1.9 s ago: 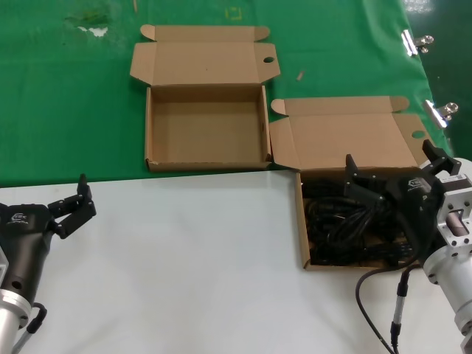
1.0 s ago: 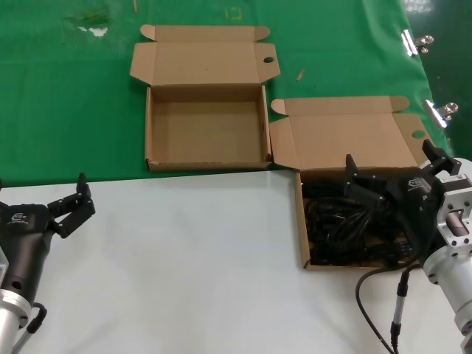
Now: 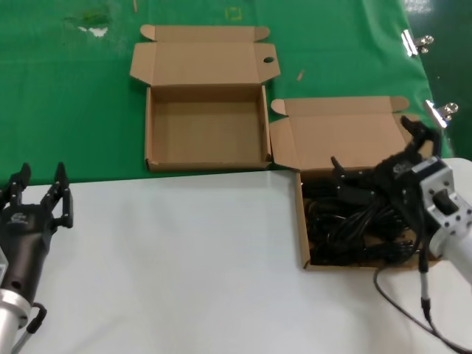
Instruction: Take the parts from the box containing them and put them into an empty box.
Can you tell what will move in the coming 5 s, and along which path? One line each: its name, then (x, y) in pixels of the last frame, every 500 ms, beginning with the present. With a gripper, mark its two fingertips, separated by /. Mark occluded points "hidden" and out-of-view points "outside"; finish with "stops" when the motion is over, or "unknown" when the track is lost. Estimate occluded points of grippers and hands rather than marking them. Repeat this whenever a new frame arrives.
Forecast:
bundled black power cable: (369, 216) (369, 216) (369, 216) (369, 216) (369, 216) (369, 216) (368, 216) (361, 215) (352, 212) (348, 195) (316, 140)
robot's left gripper: (24, 166)/(61, 166) (38, 164)/(49, 164) stops
robot's right gripper: (334, 159)/(400, 119) (332, 150)/(371, 80) (349, 188)/(347, 112) (377, 204)/(352, 137) (383, 225)/(351, 163) (388, 239)/(355, 179) (377, 235)/(351, 183) (364, 228)/(346, 192) (353, 219)/(346, 206) (348, 191)/(345, 185) (314, 140)/(313, 133)

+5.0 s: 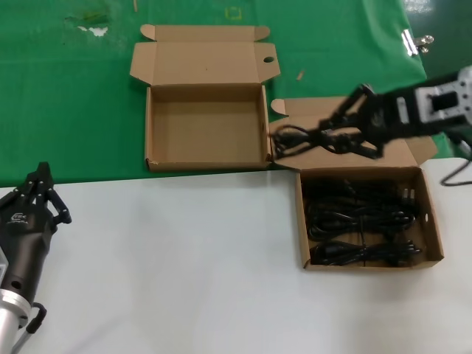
bundled black power cable: (316, 140) (265, 123) (215, 106) (209, 114) (202, 115) (194, 133) stops
robot's right gripper: (314, 140)/(313, 133) (255, 115)/(253, 108) (216, 108)/(214, 101) (211, 115)/(210, 109) (203, 118)/(201, 112) (201, 117)/(199, 106) (208, 122)/(202, 96) (216, 121)/(210, 69) (237, 106)/(246, 42) (257, 99)/(279, 32) (259, 111)/(285, 47)

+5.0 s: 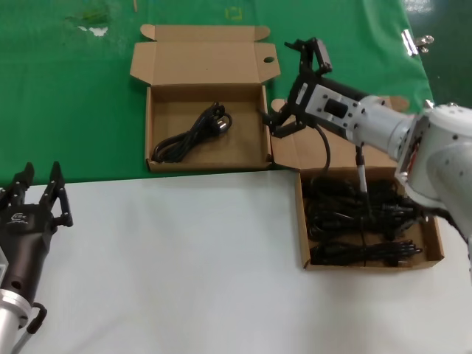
robot's left gripper: (34, 164)/(52, 164) (21, 167)/(63, 167) (4, 172)/(76, 172) outside/(82, 175) stops
robot's right gripper: (259, 111)/(285, 47) (267, 131)/(305, 76) (283, 145)/(332, 100) (307, 154)/(367, 121) (338, 157)/(409, 139) (352, 157)/(427, 144) stops

